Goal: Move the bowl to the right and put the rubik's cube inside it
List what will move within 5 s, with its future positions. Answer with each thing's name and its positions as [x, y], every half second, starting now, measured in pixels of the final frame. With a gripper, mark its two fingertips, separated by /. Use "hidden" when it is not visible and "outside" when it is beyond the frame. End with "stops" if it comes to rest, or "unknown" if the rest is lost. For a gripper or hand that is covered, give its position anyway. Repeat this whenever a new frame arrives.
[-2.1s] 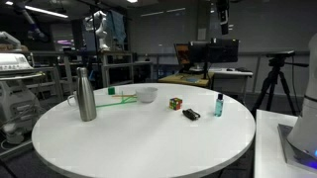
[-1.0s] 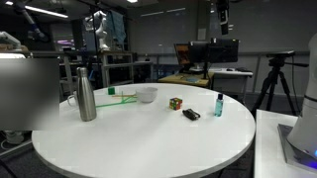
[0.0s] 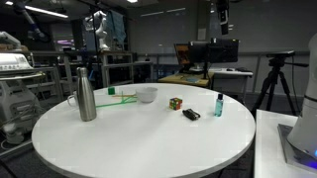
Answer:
gripper: [225, 36]/[223, 25] [225, 36]/[223, 25] [225, 36]/[223, 25] [210, 40]/[207, 31] [192, 57]/[185, 54] [180, 66]/[174, 67] [166, 61]/[159, 63] [165, 61]/[157, 63] [163, 61]/[155, 63] [156, 65]/[149, 66] [155, 73]/[148, 76]

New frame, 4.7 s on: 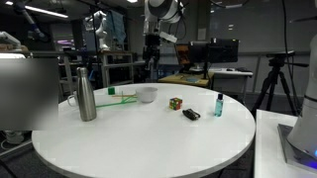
gripper: [155, 69]/[148, 70] [155, 77]/[148, 80] [154, 80]/[147, 82] [152, 82]/[144, 84] [152, 82]/[144, 84] [145, 81]/[137, 83] [147, 80]/[139, 83] [150, 86]/[141, 89] [151, 92]/[141, 96] [150, 93]/[141, 97] [149, 95]/[140, 99]

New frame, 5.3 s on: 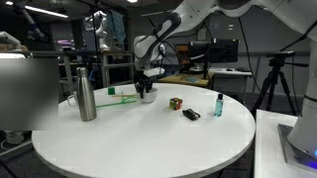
white bowl: [148, 95] [155, 96] [154, 93] [152, 91] [153, 85] [157, 80] [162, 80] [169, 80] [176, 81] [181, 83] [183, 84]
gripper: [148, 97]/[143, 99] [147, 98]/[146, 98] [147, 96]/[146, 97] [144, 90]/[142, 90] [144, 86]/[143, 86] [149, 80]/[148, 81] [153, 80]/[152, 80] [160, 79]/[159, 80] [167, 80]/[166, 80] [172, 82]/[171, 83] [174, 84]/[173, 85]

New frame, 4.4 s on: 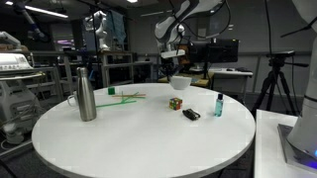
white bowl: [181, 83] [182, 84] [184, 86] [184, 86] [185, 85] [185, 83] [185, 83] [186, 84] [187, 87] [188, 89] [185, 89]
gripper: [171, 82]/[170, 82] [174, 84]/[173, 84] [175, 85]/[173, 86] [174, 86]/[173, 86] [175, 85]/[173, 86] [176, 83]/[175, 83] [176, 82]/[175, 83] [176, 83]/[175, 83] [178, 88]/[177, 89] [179, 90]/[178, 90] [176, 89]/[175, 90]

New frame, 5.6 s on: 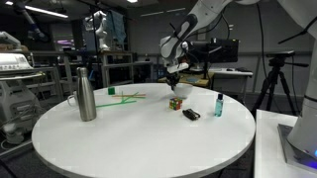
gripper: [175, 90]/[174, 91] [176, 92]/[175, 93] [176, 92]/[175, 93] [176, 92]/[175, 93] [179, 91]/[173, 93] [179, 88]/[169, 92] [179, 87]/[168, 91] [181, 85]/[170, 90] [184, 81]/[173, 87] [187, 83]/[178, 87] [180, 89]/[170, 91]

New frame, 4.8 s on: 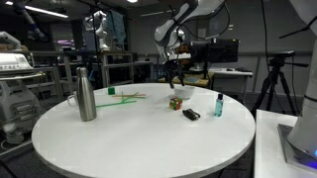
gripper: [184, 86]/[174, 89] [178, 92]/[167, 93] [181, 96]/[170, 98] [182, 97]/[171, 100] [183, 98]/[172, 101] [183, 99]/[172, 101] [183, 99]/[172, 102] [184, 99]/[172, 102] [183, 99]/[172, 102] [184, 104]/[174, 107] [184, 107]/[177, 109]

